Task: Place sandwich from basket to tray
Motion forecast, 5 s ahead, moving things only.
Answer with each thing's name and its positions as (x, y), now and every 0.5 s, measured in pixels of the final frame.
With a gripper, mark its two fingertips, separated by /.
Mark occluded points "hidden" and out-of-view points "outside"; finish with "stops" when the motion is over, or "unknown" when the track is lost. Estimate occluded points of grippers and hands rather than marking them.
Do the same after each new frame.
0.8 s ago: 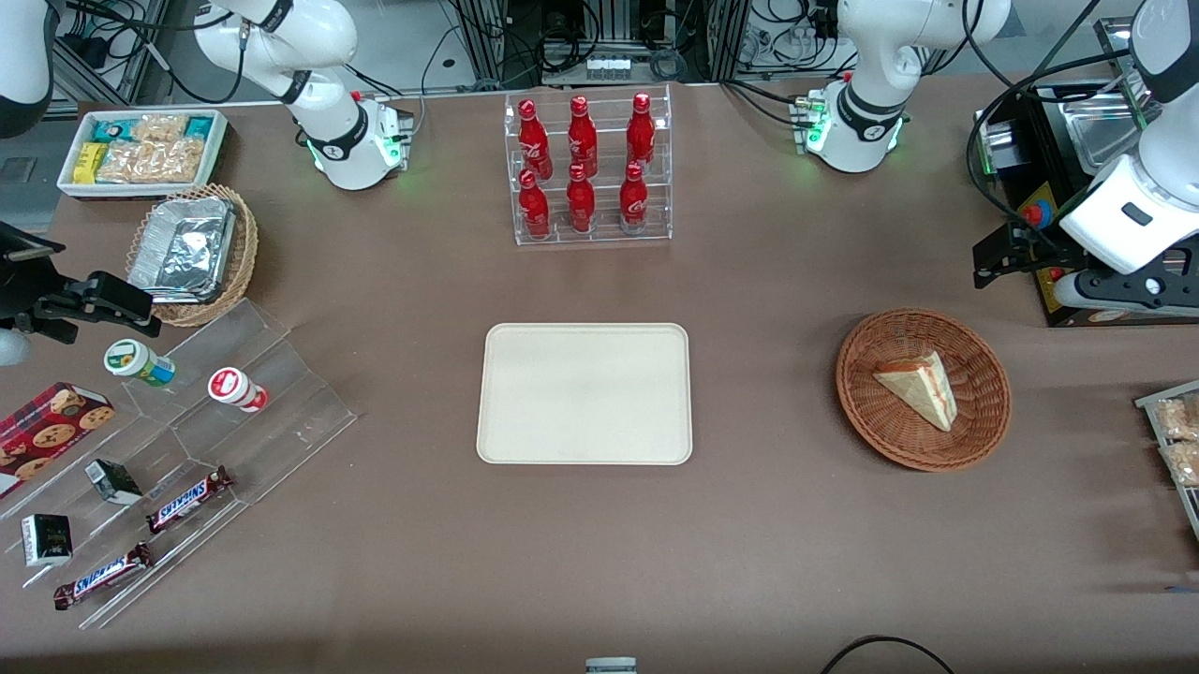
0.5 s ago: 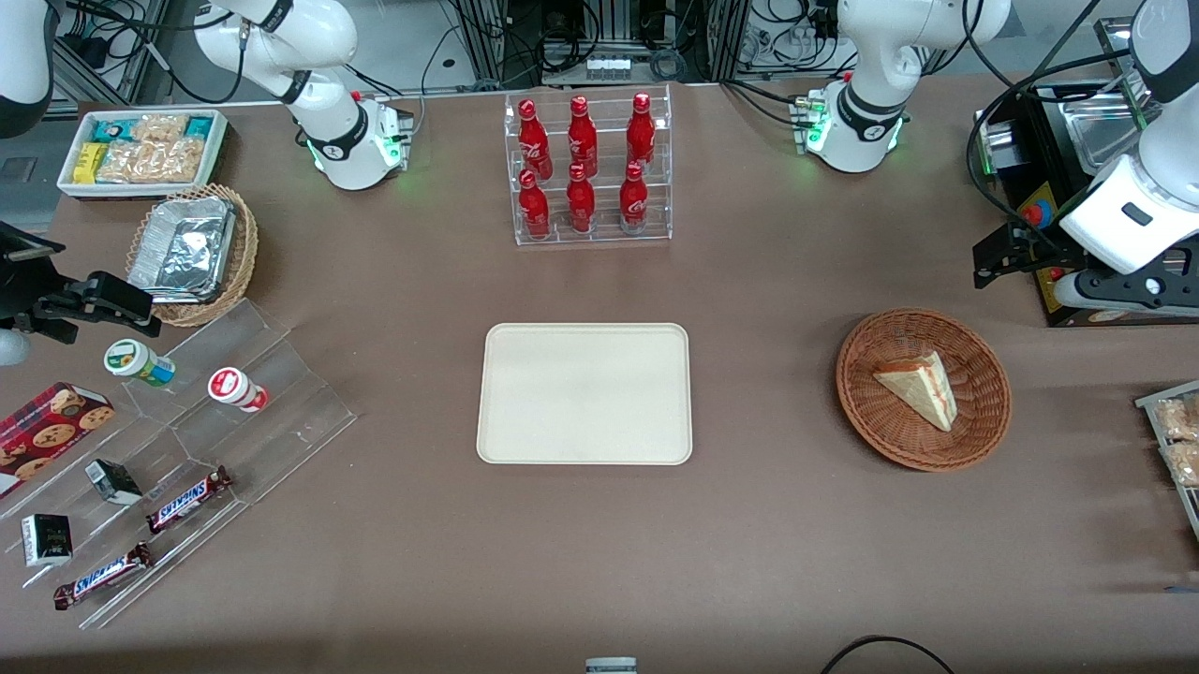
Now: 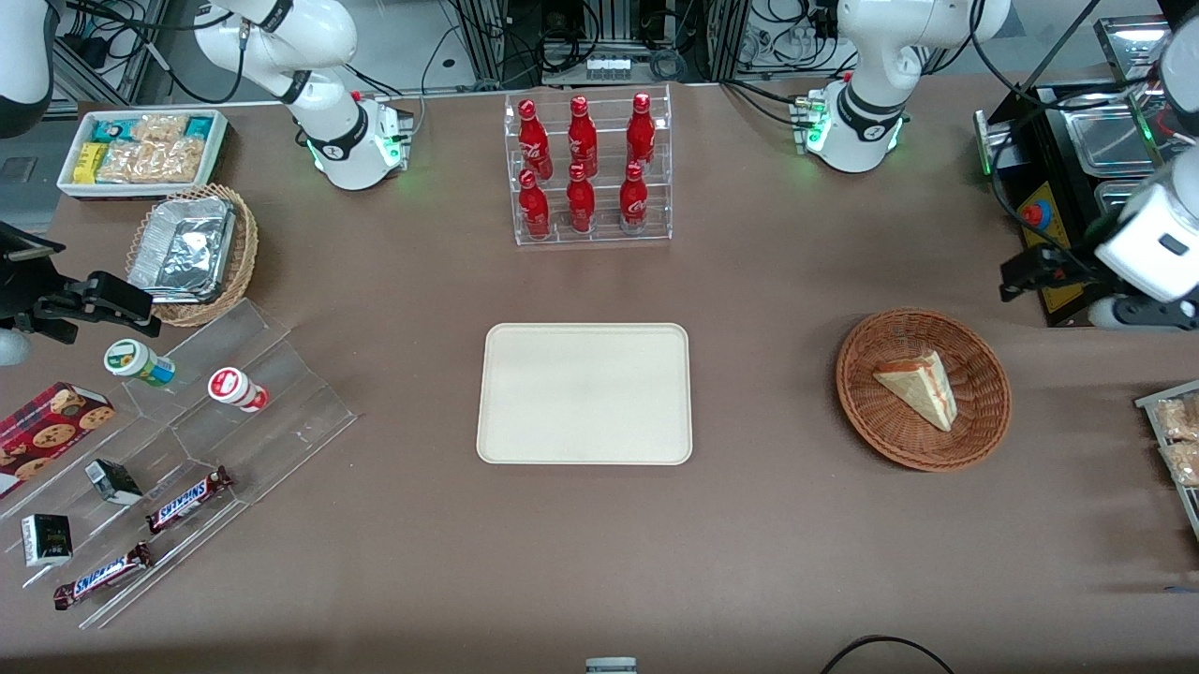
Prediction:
triangular sandwich: (920, 388) (920, 388) (920, 388) (920, 388) (920, 388) (920, 388) (920, 388) (913, 389) (818, 393) (755, 395) (701, 397)
gripper: (1008, 295)/(1084, 296) (1024, 327)/(1091, 319) (994, 353)/(1050, 336) (970, 365)/(1007, 331) (938, 384)/(971, 350) (911, 389)/(943, 356) (906, 383)/(925, 363) (910, 372)/(924, 361) (809, 363)/(823, 360) (697, 364)/(712, 364) (641, 366)/(657, 368)

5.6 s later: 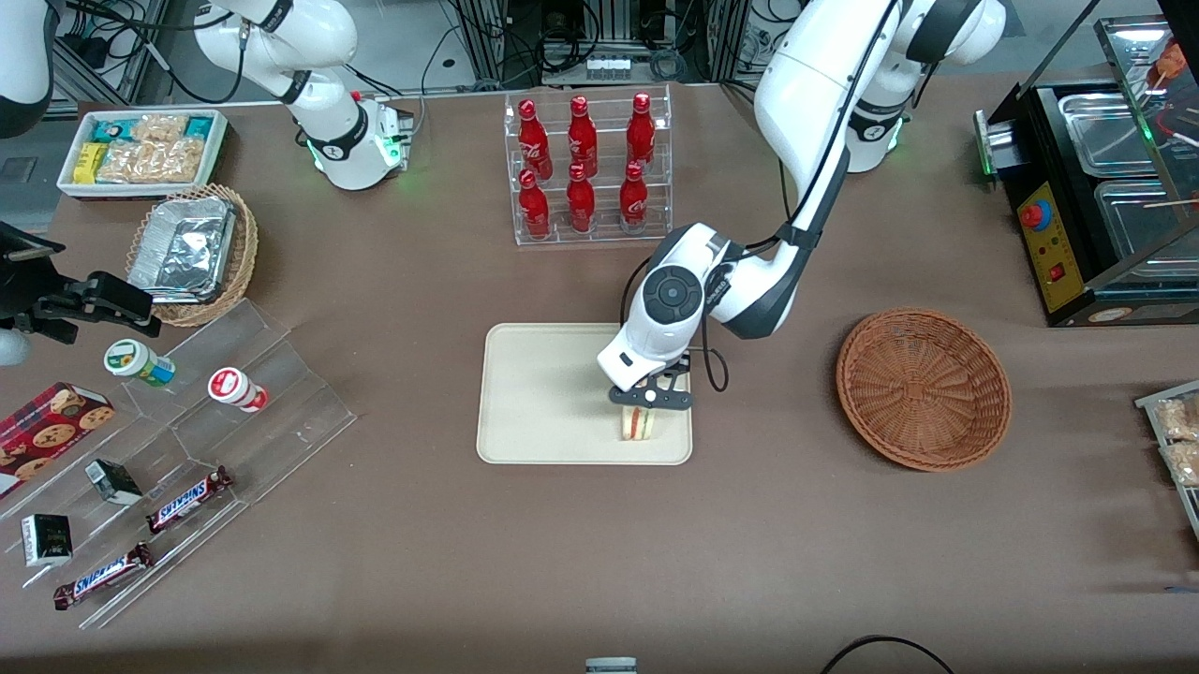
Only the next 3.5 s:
gripper: (635, 375)/(651, 376) (625, 377)/(657, 379) (651, 369)/(707, 366) (782, 351)/(845, 349) (910, 301)/(983, 300) (989, 263)/(1066, 260) stops

